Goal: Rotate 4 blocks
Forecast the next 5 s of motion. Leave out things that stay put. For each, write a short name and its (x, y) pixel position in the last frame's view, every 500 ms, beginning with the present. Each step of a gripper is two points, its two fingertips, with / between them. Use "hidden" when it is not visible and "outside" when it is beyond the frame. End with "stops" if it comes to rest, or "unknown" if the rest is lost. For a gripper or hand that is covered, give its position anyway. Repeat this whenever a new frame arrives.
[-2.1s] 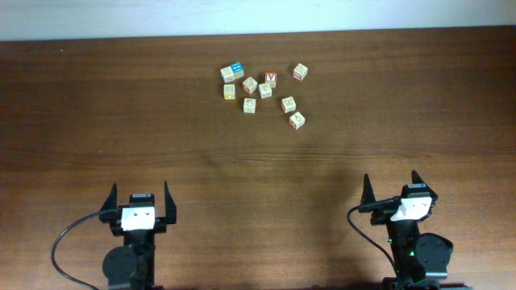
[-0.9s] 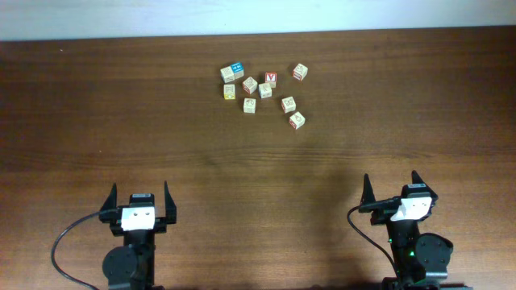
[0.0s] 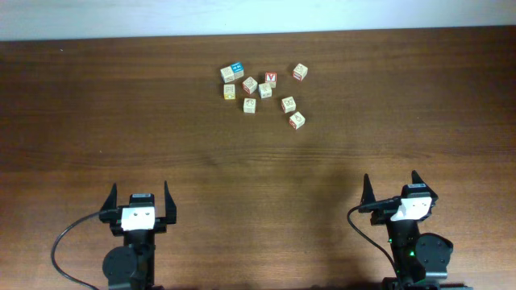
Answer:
wooden block with red side: (297, 120) (297, 120) (297, 120) (297, 120) (297, 120) (297, 120) hidden hidden hidden hidden (318, 170)
robot's left gripper: (118, 185)/(164, 183) (118, 185)/(164, 183) (118, 185)/(164, 183) (134, 173)/(180, 181) (143, 107)/(184, 119) (146, 102)/(184, 112) stops
robot's right gripper: (367, 175)/(410, 171) (367, 175)/(410, 171) (367, 175)/(410, 171) (358, 174)/(402, 160) (347, 132)/(385, 115) (322, 105)/(351, 97) (285, 124)/(310, 114) (291, 122)/(302, 117) (308, 118)/(315, 118) (314, 167)/(320, 167) (287, 117)/(317, 112)

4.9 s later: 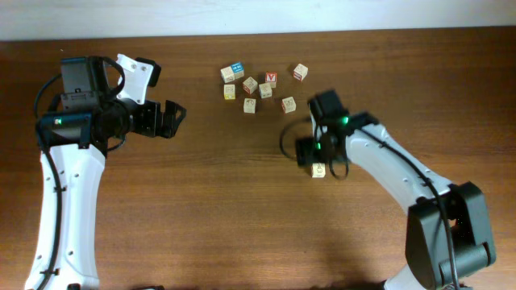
wooden picture block: (289, 105) hidden hidden (301, 158) (300, 173) stops
robot's right gripper: (300, 158)/(327, 156) (275, 104)/(297, 97) (281, 102)/(290, 99) (294, 147)/(305, 147) (293, 165)/(307, 165) (267, 90)/(284, 88) (253, 91)/(269, 89) (254, 93)/(270, 90) (230, 103)/(253, 106) (239, 104)/(252, 104) (245, 102)/(253, 101)

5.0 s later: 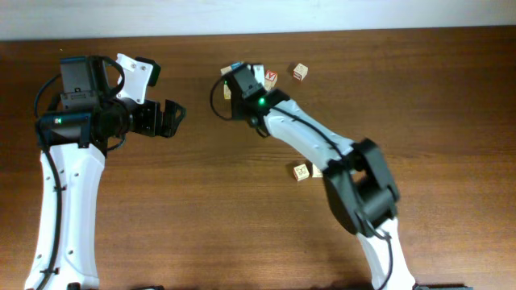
wooden block with blue side: (264, 86) hidden (264, 86) hidden hidden (272, 156) (270, 169) (268, 180) stops
robot's right gripper: (245, 102)/(253, 101) (278, 178)/(288, 177) (268, 67)/(287, 68) (261, 80)/(277, 83) (264, 85)/(270, 86) (259, 180)/(266, 178) (259, 173)/(268, 173) (239, 144)/(259, 142) (262, 124)/(285, 119) (280, 129)/(304, 128) (276, 186)/(297, 184)

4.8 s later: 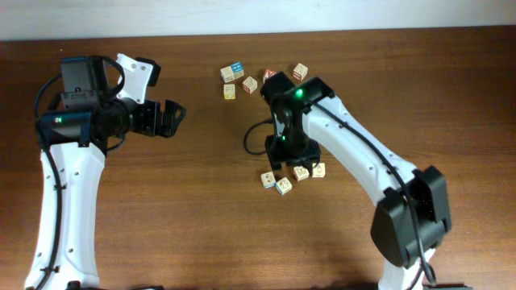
wooden picture block: (301, 172) hidden hidden hidden hidden hidden hidden (301, 172) (295, 174) (289, 176) (286, 177)
wooden block with blue edge: (284, 186) hidden (283, 186) (280, 185) (277, 184) hidden hidden (278, 180) (278, 180) (277, 180) (274, 180)
robot's left gripper: (146, 102)/(184, 111) (165, 125)/(185, 129) (169, 120)/(192, 124) (173, 119)/(199, 125) stops
robot's right gripper: (274, 167)/(295, 163) (276, 201)/(294, 199) (293, 188)/(296, 188) (286, 186)/(289, 186) (281, 194)/(281, 194) (281, 194)/(281, 194) (279, 193)/(279, 193) (309, 157)/(309, 157) (304, 171)/(304, 171) (298, 176)/(298, 176) (284, 150)/(285, 150)

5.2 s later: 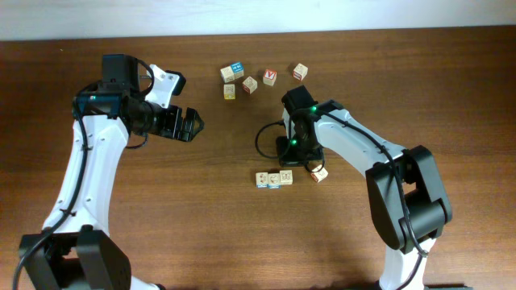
wooden block with red side: (319, 173) (319, 173) (319, 173) (313, 177) (303, 182) (300, 185) (296, 185) (295, 184) hidden (291, 181) (291, 181)
robot's right gripper: (285, 164)/(285, 164) (282, 170)/(282, 170) (339, 142)/(339, 142) (308, 175)/(308, 175) (312, 173)/(312, 173) (308, 186)/(308, 186) (298, 189)/(298, 189) (297, 193)/(297, 193) (299, 182)/(299, 182) (299, 180)/(299, 180) (261, 141)/(261, 141)

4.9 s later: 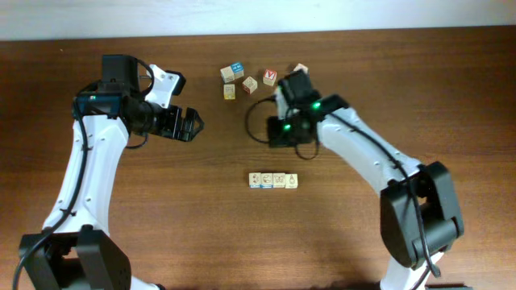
robot's left gripper: (169, 117)/(203, 125) (169, 117)/(203, 125) (169, 117)/(203, 125) (209, 159)/(209, 159) (244, 184)/(244, 184) stops
robot's right gripper: (274, 139)/(274, 139) (252, 166)/(252, 166) (253, 170)/(253, 170) (328, 150)/(328, 150) (307, 171)/(307, 171) (307, 171)/(307, 171) (304, 176)/(304, 176) (300, 179)/(300, 179) (297, 182)/(297, 182) (297, 180)/(297, 180) (294, 185)/(294, 185)

